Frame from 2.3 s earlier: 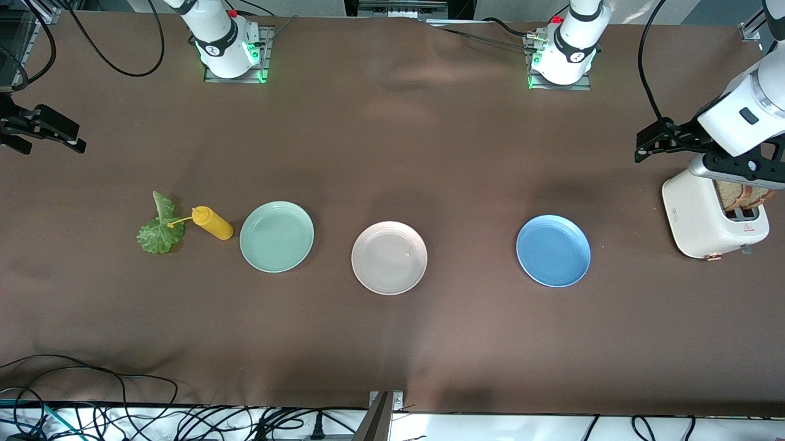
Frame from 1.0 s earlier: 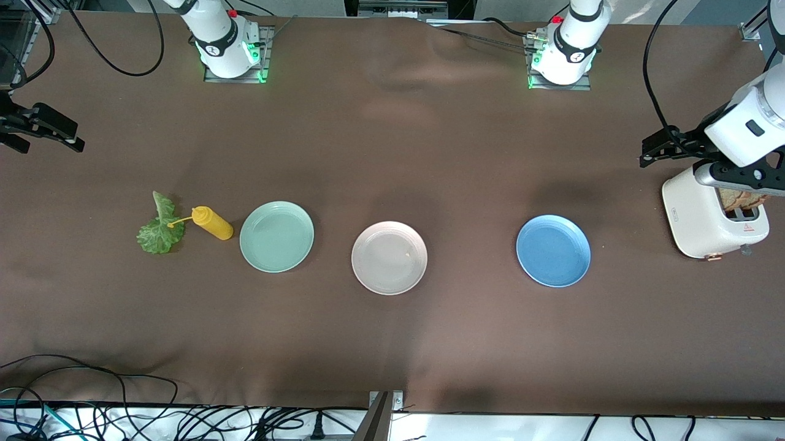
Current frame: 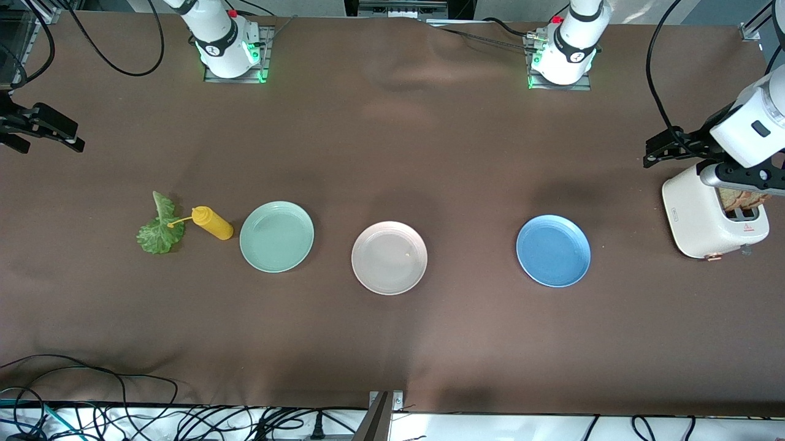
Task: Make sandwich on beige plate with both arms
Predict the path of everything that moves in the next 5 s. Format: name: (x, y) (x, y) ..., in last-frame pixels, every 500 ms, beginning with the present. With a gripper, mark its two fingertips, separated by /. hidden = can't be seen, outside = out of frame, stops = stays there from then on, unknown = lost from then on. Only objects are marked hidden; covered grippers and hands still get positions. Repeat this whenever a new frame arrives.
robot's left gripper: (646, 162)/(695, 169) (650, 163)/(699, 169) (656, 164)/(704, 169) (654, 164)/(703, 169) (653, 164)/(701, 170) (650, 164)/(697, 170) (648, 164)/(696, 170) (649, 164)/(696, 170) (661, 165)/(708, 169) (658, 165)/(704, 169) (693, 170)/(737, 169)

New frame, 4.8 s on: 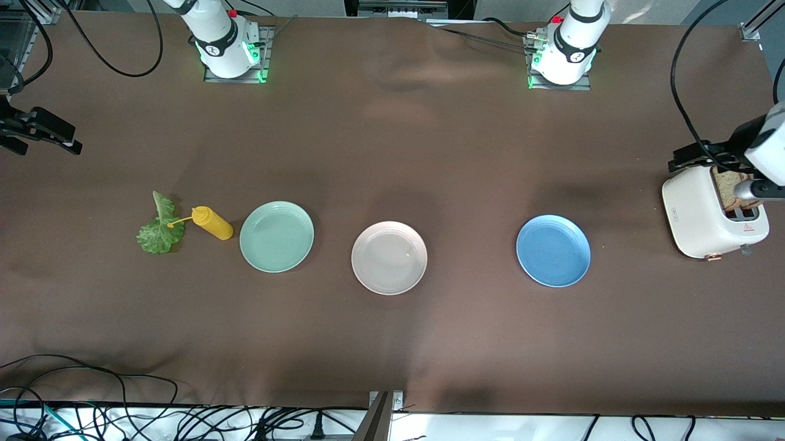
bread slice: (732, 187) (732, 187) (732, 187) (732, 187) (732, 187) (732, 187) (738, 181) (743, 172) (678, 184) (584, 215) (508, 239)
robot's left gripper: (671, 167)/(716, 168) (706, 170)/(748, 168) (729, 175)/(771, 173) (724, 179)/(764, 178) (716, 182)/(752, 181) (716, 183)/(740, 183) (730, 179)/(736, 180) (766, 157)/(770, 158) (691, 172)/(695, 173) (594, 207)/(596, 209) (519, 228)/(522, 230)
robot's right gripper: (27, 150)/(77, 150) (32, 152)/(82, 151) (33, 155)/(83, 154) (29, 163)/(80, 163) (29, 165)/(80, 164) (31, 165)/(81, 164) (56, 169)/(107, 166) (68, 166)/(117, 162) stops

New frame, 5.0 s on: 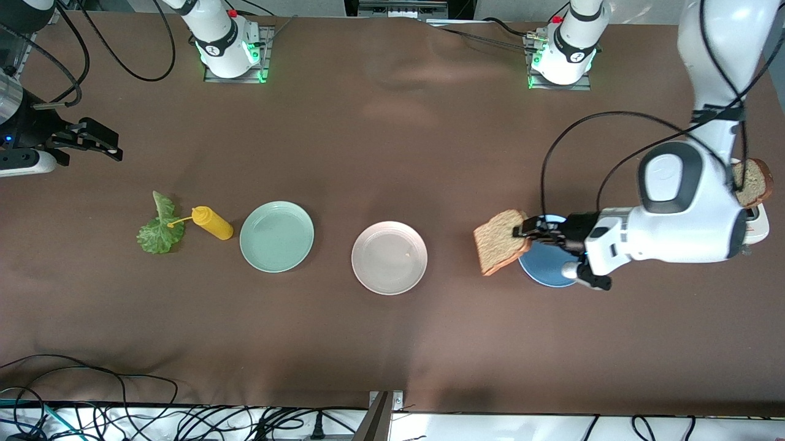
bread slice: (502, 241) (437, 258) (399, 256) (383, 259) (383, 264) (389, 266) stops
robot's left gripper: (514, 231)/(516, 232) (446, 249)/(448, 250) (402, 245)/(405, 246) (388, 249)/(390, 250) (388, 256)/(395, 257) (400, 262)/(421, 262) (422, 259)/(445, 259) (496, 246)/(526, 251) (582, 224)/(622, 229) (635, 210)/(679, 211) (638, 208)/(682, 209)
robot's right gripper: (69, 161)/(118, 156) (66, 161)/(115, 157) (65, 167)/(114, 163) (53, 180)/(101, 178) (54, 182)/(101, 181) (59, 184)/(107, 182) (59, 186)/(107, 184) (59, 188)/(107, 186) (60, 184)/(107, 183) (50, 183)/(95, 184) (84, 192)/(123, 193)

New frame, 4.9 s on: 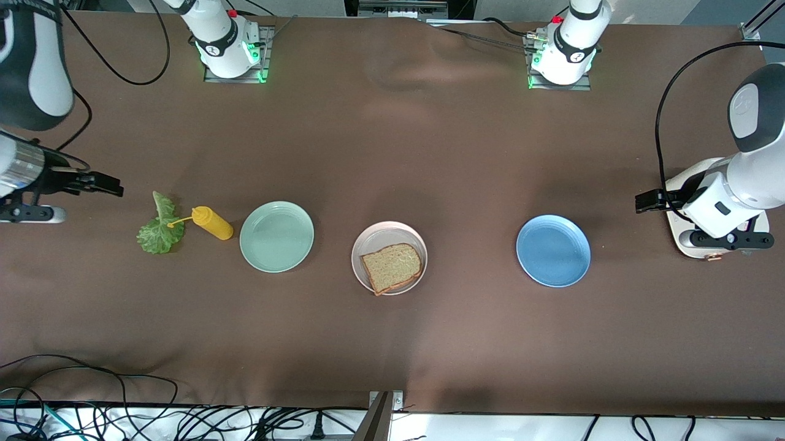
green lettuce leaf: (161, 228) (161, 228) (161, 228) (160, 229) (151, 237) (127, 245) (113, 247) (176, 252) (274, 259) (356, 266) (369, 259)
robot's right gripper: (79, 191)/(119, 192) (116, 201)/(150, 201) (130, 202)/(161, 200) (145, 202)/(160, 202) (153, 206)/(154, 206) (132, 213)/(133, 213) (103, 206)/(104, 206) (187, 209)/(188, 209) (291, 227)/(292, 227) (379, 239)/(379, 240) (389, 238)/(397, 242)

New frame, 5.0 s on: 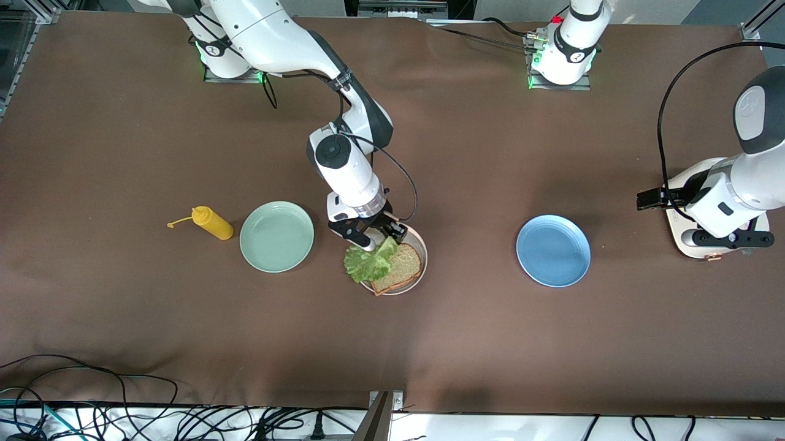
robot's right gripper: (389, 237)/(398, 242) (367, 238)/(395, 252) (298, 230)/(334, 238) (213, 203)/(250, 202) (136, 190)/(166, 177) (133, 191)/(154, 167) (169, 212)/(182, 183) (181, 230)/(196, 200) (200, 232)/(214, 202) (210, 238)/(223, 211) (213, 236)/(218, 225)

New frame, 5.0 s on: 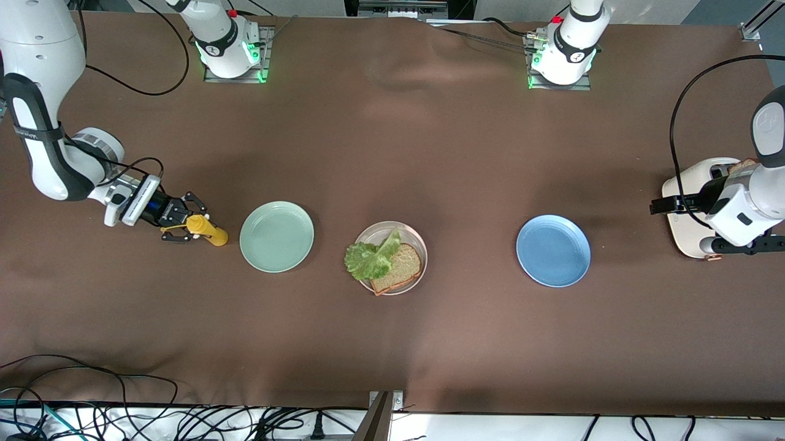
yellow mustard bottle: (205, 229) (195, 243) (205, 254) (242, 259) (281, 265) (295, 259) (311, 256) (325, 251) (323, 243) (308, 238) (298, 238)
robot's left gripper: (653, 209)/(694, 207) (663, 210)/(706, 208) (648, 195)/(695, 196) (642, 187)/(687, 186) (640, 188)/(684, 187) (647, 189)/(690, 186) (655, 190)/(697, 187) (668, 190)/(711, 185) (719, 181)/(762, 179) (752, 169)/outside (761, 169)/outside
robot's right gripper: (212, 237)/(217, 227) (206, 250)/(209, 244) (216, 255)/(218, 253) (244, 259)/(246, 257) (280, 270)/(281, 268) (295, 268)/(296, 266) (319, 261)/(319, 259) (326, 262)/(326, 260) (323, 249)/(324, 247) (310, 246)/(312, 244) (295, 243)/(297, 241)

